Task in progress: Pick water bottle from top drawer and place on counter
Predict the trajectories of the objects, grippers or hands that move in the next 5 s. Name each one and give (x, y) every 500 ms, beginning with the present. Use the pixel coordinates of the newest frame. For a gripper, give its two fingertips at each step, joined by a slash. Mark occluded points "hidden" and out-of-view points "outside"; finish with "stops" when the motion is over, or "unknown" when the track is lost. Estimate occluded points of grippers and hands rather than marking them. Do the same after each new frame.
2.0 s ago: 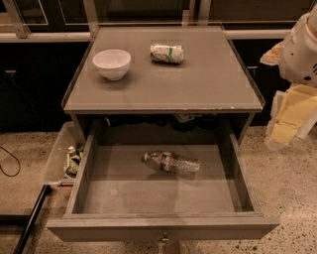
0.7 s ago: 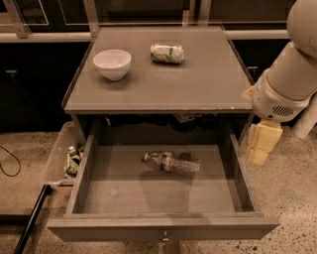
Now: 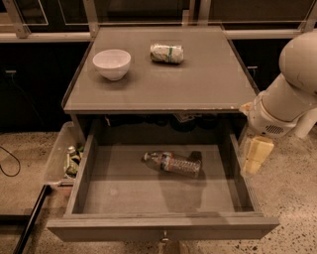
robot gripper with yellow fingers: (247, 176)/(240, 109) (243, 177)/(238, 113) (231, 180)/(230, 119) (211, 181)/(215, 126) (197, 182)/(204, 131) (192, 183)/(199, 134) (182, 184)/(190, 137) (176, 188)/(184, 141) (175, 193)/(183, 144) (172, 183)/(177, 154) (171, 176)/(174, 158)

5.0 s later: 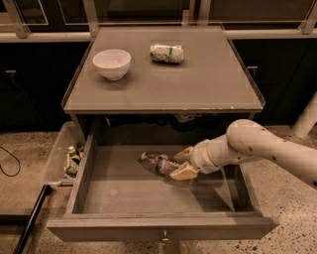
clear plastic water bottle: (169, 167) (169, 167) (170, 165) (177, 154) (190, 133) (202, 112) (209, 99) (203, 83) (201, 76) stops
robot gripper with yellow fingers: (171, 176)/(174, 158) (171, 174)/(174, 158) (172, 172)/(175, 157) (180, 160)/(182, 144) (194, 139)/(195, 122) (207, 119)/(208, 101) (213, 105)/(215, 87) (208, 89)/(210, 73) (205, 80)/(208, 66) stops

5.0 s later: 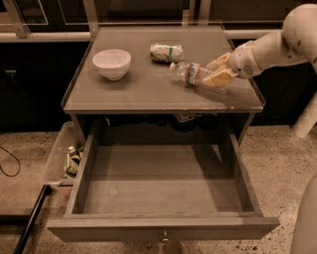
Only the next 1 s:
robot gripper with yellow fingers: (203, 81)/(206, 67) (204, 89)/(207, 67) (207, 98)/(213, 58)

